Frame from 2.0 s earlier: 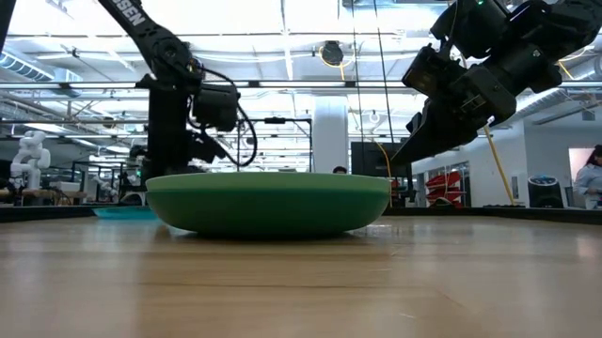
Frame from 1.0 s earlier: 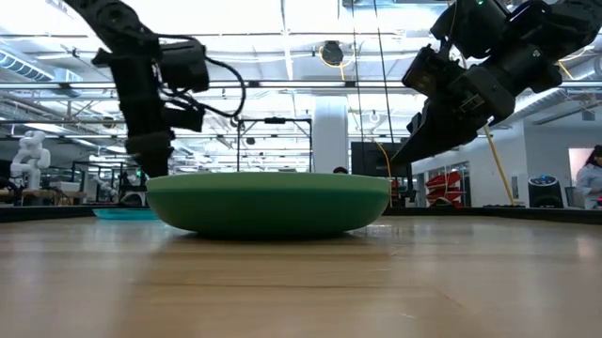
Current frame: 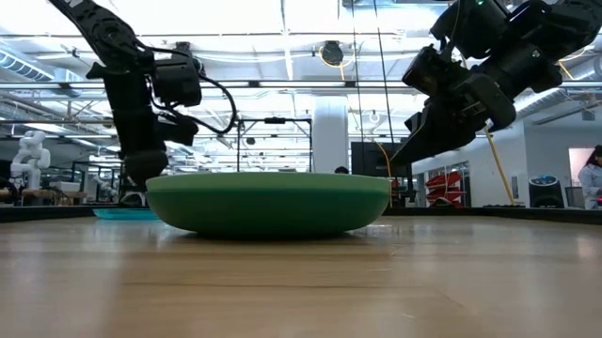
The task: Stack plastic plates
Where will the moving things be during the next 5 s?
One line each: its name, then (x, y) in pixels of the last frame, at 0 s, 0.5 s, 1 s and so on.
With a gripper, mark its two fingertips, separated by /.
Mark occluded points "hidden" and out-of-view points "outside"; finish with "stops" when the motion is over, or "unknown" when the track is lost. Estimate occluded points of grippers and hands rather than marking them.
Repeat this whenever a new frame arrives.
translucent blue plastic plate: (135, 213) (135, 213) (135, 213) (138, 213) (152, 204) (190, 173) (260, 93) (255, 136) hidden hidden hidden
robot's left gripper: (156, 197)/(158, 203) (162, 204)/(164, 211) (155, 210)/(158, 217) (157, 213)/(157, 214) (157, 208)/(157, 208) (197, 165)/(197, 165) (247, 56)/(247, 56) (241, 106)/(241, 106) (246, 133)/(242, 133) (238, 86)/(233, 87) (221, 48)/(217, 46)
robot's right gripper: (392, 163)/(392, 163) (396, 167)/(396, 167) (397, 168)/(396, 168) (397, 168)/(396, 168) (397, 168)/(396, 168) (397, 168)/(397, 169) (397, 168)/(397, 169) (395, 166)/(395, 166) (396, 166)/(395, 166) (385, 152)/(385, 152) (319, 139)/(319, 139)

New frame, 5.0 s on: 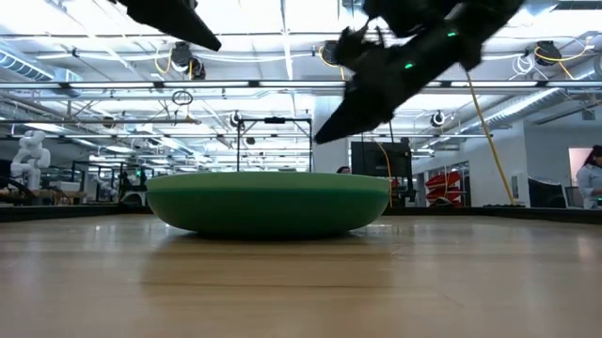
robot's left gripper: (221, 48)/(217, 46) (207, 56)/(203, 55) (207, 56)/(203, 56) (212, 54)/(207, 54) (207, 72)/(203, 70) (205, 82)/(201, 79) (188, 101)/(184, 97) (184, 152)/(184, 150) (166, 185)/(167, 184) stops
robot's right gripper: (319, 139)/(319, 139) (262, 167)/(262, 167) (273, 187)/(273, 187) (286, 177)/(286, 177) (373, 138)/(373, 138) (448, 115)/(448, 115) (481, 100)/(481, 100) (468, 109)/(468, 109) stops

